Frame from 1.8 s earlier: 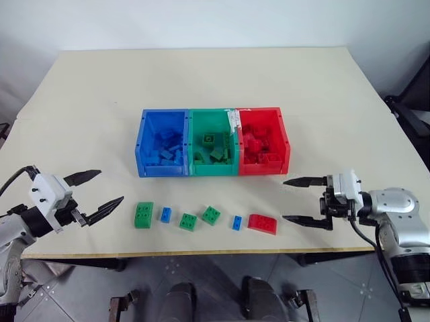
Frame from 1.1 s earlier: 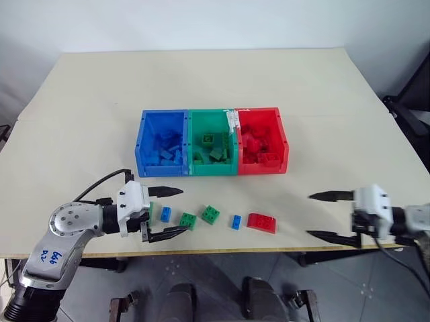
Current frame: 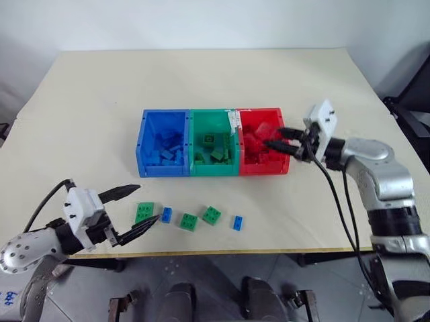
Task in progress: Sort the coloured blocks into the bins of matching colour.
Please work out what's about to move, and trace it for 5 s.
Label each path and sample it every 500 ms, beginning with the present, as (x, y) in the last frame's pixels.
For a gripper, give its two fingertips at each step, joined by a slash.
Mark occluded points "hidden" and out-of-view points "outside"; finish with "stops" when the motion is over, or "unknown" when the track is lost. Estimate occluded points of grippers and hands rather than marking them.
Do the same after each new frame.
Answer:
red curved block: (265, 131) (261, 132) (257, 132) (257, 133) (255, 133) (254, 133) (249, 128) (248, 130) (248, 131) (249, 131) hidden
small blue block: (238, 223) (238, 223) (239, 223) (241, 224) (239, 217) (191, 156) hidden hidden hidden (154, 146) (150, 147)
green square block: (212, 215) (212, 216) (213, 216) (215, 216) (214, 216) (209, 217) (208, 217) (208, 217) (209, 217) (209, 207) (203, 159)
left gripper: (141, 186)/(161, 215) (146, 191)/(163, 221) (152, 196)/(165, 227) (151, 203)/(163, 235) (148, 201)/(162, 233) (105, 203)/(131, 226) (105, 199)/(133, 222) (118, 201)/(140, 226) (130, 202)/(147, 230) (132, 207)/(147, 236) (119, 205)/(139, 232)
right gripper: (276, 129)/(263, 142) (264, 156)/(256, 176) (252, 182)/(249, 209) (236, 209)/(239, 242) (234, 209)/(235, 225) (189, 146)/(185, 164) (162, 122)/(148, 144) (182, 150)/(173, 176) (201, 179)/(198, 209) (212, 191)/(209, 219) (210, 153)/(204, 172)

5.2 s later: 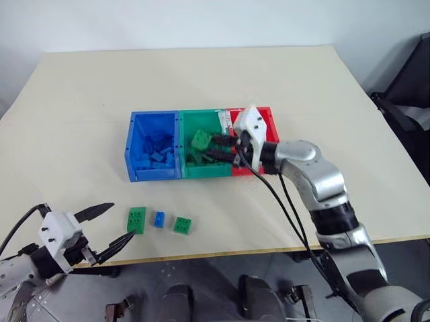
red curved block: hidden (246, 132) (245, 132) (249, 132) (256, 133) (254, 133) (244, 132) (246, 132) stops
small blue block: (148, 148) (152, 147) (152, 146) (155, 145) (162, 144) hidden (148, 147) (153, 146) (154, 146) (156, 145) hidden
small blue block: (159, 219) (162, 219) (162, 218) hidden (170, 215) (168, 215) (161, 217) (162, 217) (163, 217) (169, 208) (160, 148)
green square block: (201, 140) (196, 148) (196, 147) (199, 146) (204, 146) (203, 147) (195, 147) (197, 146) stops
green square block: (182, 225) (185, 225) (185, 224) (187, 223) (197, 209) (209, 144) (211, 137) (215, 139) stops
long green curved block: (136, 220) (139, 220) (139, 219) hidden (148, 213) (146, 214) (138, 218) stops
left gripper: (114, 204)/(136, 231) (101, 203)/(124, 227) (144, 196)/(153, 228) (180, 210)/(179, 243) (198, 201)/(201, 220) (211, 133)/(221, 150) (147, 144)/(165, 169) (124, 178)/(140, 204) (161, 197)/(166, 227) (171, 199)/(175, 218) (157, 143)/(170, 154)
right gripper: (209, 138)/(202, 153) (238, 150)/(232, 181) (276, 186)/(278, 221) (275, 196)/(275, 233) (280, 191)/(273, 225) (300, 166)/(281, 192) (278, 161)/(265, 193) (262, 176)/(258, 212) (264, 186)/(262, 221) (272, 185)/(268, 220) (284, 157)/(270, 187)

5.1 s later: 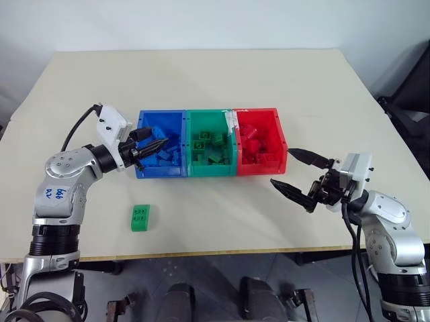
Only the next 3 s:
small blue block: (157, 134) (160, 137) (165, 136) (163, 137) (166, 136) (168, 135) hidden
long green curved block: (140, 218) (137, 220) (141, 218) (139, 218) (148, 197) (183, 156) (218, 140)
left gripper: (154, 129)/(169, 139) (114, 152)/(138, 172) (78, 205)/(103, 224) (126, 207)/(152, 217) (140, 191)/(160, 197) (177, 151)/(191, 162) (212, 133)/(224, 148)
right gripper: (287, 150)/(270, 179) (268, 156)/(259, 189) (243, 180)/(248, 217) (246, 185)/(250, 220) (253, 185)/(255, 220) (281, 179)/(271, 209) (309, 172)/(286, 195)

